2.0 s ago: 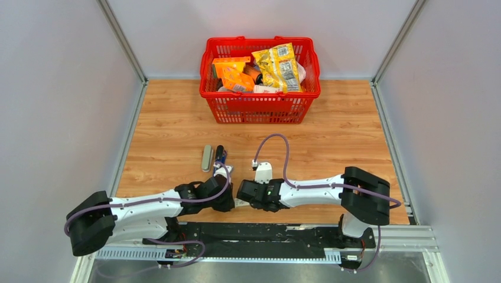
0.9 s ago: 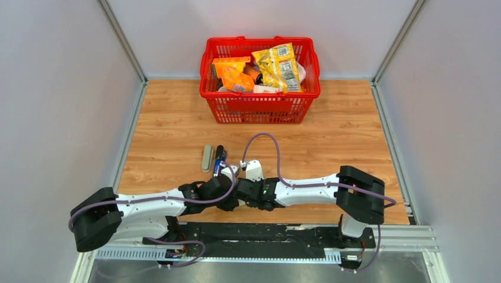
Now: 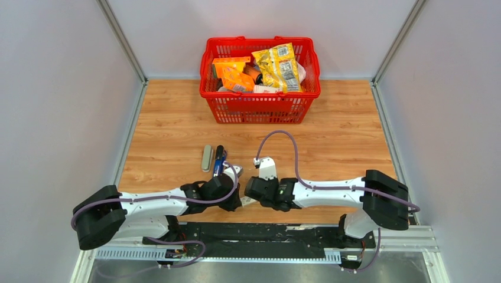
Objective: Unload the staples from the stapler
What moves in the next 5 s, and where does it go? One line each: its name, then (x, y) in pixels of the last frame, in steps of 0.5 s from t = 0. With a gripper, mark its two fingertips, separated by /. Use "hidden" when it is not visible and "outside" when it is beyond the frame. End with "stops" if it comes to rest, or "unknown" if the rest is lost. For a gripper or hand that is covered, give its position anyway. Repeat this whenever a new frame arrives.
robot's left gripper: (241, 204)/(241, 204) (241, 203)/(241, 203) (241, 203)/(241, 203) (241, 203)/(241, 203) (240, 203)/(240, 203) (243, 200)/(243, 200) (252, 191)/(252, 191) (241, 177)/(248, 180) (220, 162)/(238, 171) (207, 151)/(226, 161) (202, 150)/(222, 161)
robot's right gripper: (264, 194)/(268, 193) (265, 193)/(265, 193) (260, 195)/(260, 195) (255, 197)/(255, 197) (255, 197)/(255, 197) (264, 190)/(265, 190) (276, 180)/(288, 178) (279, 176)/(302, 173) (286, 167)/(311, 163) (291, 153)/(318, 151) (295, 149)/(323, 148)

